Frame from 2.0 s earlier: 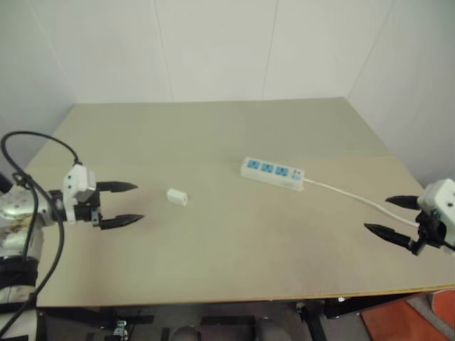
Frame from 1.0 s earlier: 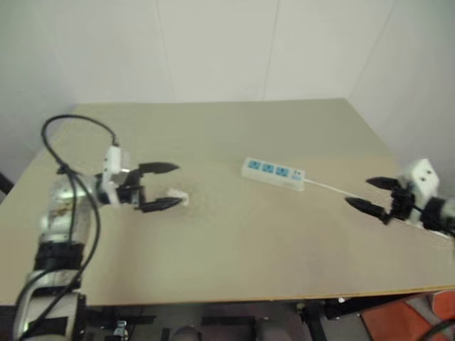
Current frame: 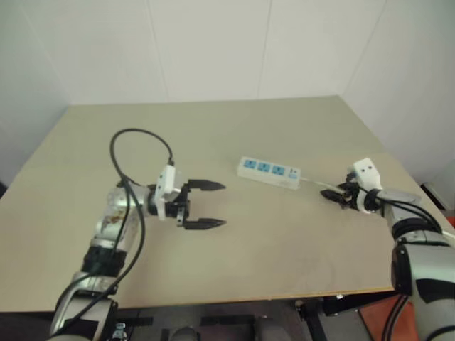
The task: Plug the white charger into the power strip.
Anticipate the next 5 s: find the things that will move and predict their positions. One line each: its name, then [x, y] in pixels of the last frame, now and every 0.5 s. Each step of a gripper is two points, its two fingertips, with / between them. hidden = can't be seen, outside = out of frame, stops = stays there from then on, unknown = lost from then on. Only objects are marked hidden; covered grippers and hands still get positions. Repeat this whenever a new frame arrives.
white power strip with blue sockets: [269, 173] [263, 169] [251, 176] [255, 190] [258, 197] [259, 200] [259, 200] [259, 200] [257, 201] [253, 204] [250, 207]
left gripper: [227, 187]/[227, 222] [229, 190]/[230, 225] [232, 191]/[233, 226] [229, 193]/[230, 227] [223, 194]/[226, 227] [216, 196]/[220, 226] [215, 195]/[220, 225] [215, 196]/[220, 226] [215, 197]/[219, 227] [214, 196]/[217, 227] [213, 195]/[215, 227]
right gripper: [337, 185]/[320, 192] [324, 191]/[319, 194] [305, 210]/[303, 212] [316, 220]/[310, 229] [330, 211]/[318, 231] [321, 201]/[304, 221] [295, 199]/[275, 214] [284, 201]/[264, 215] [281, 201]/[261, 215] [277, 205]/[259, 219] [274, 208]/[256, 224]

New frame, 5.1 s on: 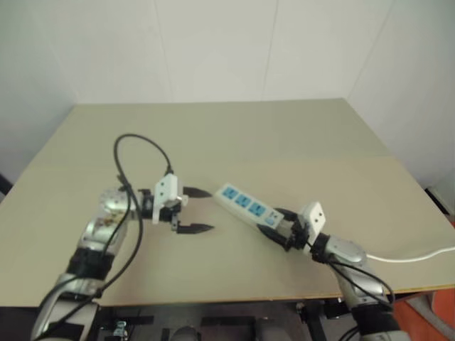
white charger: [177, 197] [176, 197] [175, 198] [174, 198] [174, 198] [178, 198] [192, 190] [213, 162] [212, 171] [218, 198] [224, 219]
white power strip with blue sockets: [249, 208] [240, 216] [234, 219] [231, 221] [231, 221] [231, 221] [231, 222] [228, 225] [219, 225] [218, 227] [217, 230]
left gripper: [213, 195]/[215, 227] [200, 188]/[197, 213] [189, 188]/[180, 205] [180, 190]/[170, 203] [180, 194]/[172, 209] [181, 194]/[177, 207] [195, 184]/[194, 197] [218, 149]/[220, 161] [215, 156]/[217, 168] [223, 184]/[224, 196] [229, 207]/[229, 219]
right gripper: [273, 209]/[256, 224] [265, 213]/[251, 233] [259, 214]/[247, 237] [255, 215]/[245, 239] [255, 215]/[245, 238] [256, 215]/[245, 238] [257, 215]/[245, 239] [252, 217]/[243, 242] [243, 214]/[237, 240] stops

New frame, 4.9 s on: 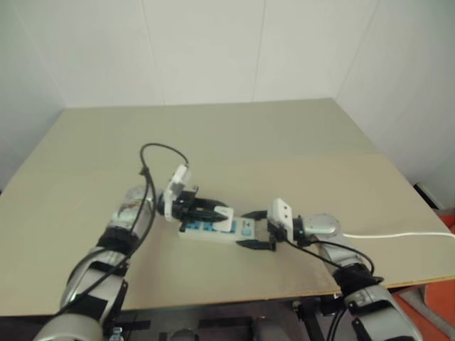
white charger: [223, 219] [225, 222] [227, 222] [227, 223] [228, 225] [228, 226] [227, 228] [226, 229] [227, 230] [231, 231] [235, 231]
left gripper: [229, 207]/[229, 218] [230, 210]/[230, 221] [232, 210]/[232, 221] [233, 211]/[233, 222] [234, 213]/[234, 225] [233, 215]/[233, 227] [232, 216]/[232, 231] [231, 216]/[229, 238] [225, 211]/[222, 242] [197, 201]/[195, 233] [170, 190]/[169, 223]
right gripper: [240, 216]/[235, 242] [240, 217]/[235, 244] [240, 217]/[235, 244] [240, 218]/[235, 244] [240, 219]/[235, 245] [240, 219]/[235, 245] [239, 220]/[234, 246] [239, 221]/[234, 247] [243, 221]/[238, 247] [263, 218]/[262, 249] [283, 216]/[286, 250]

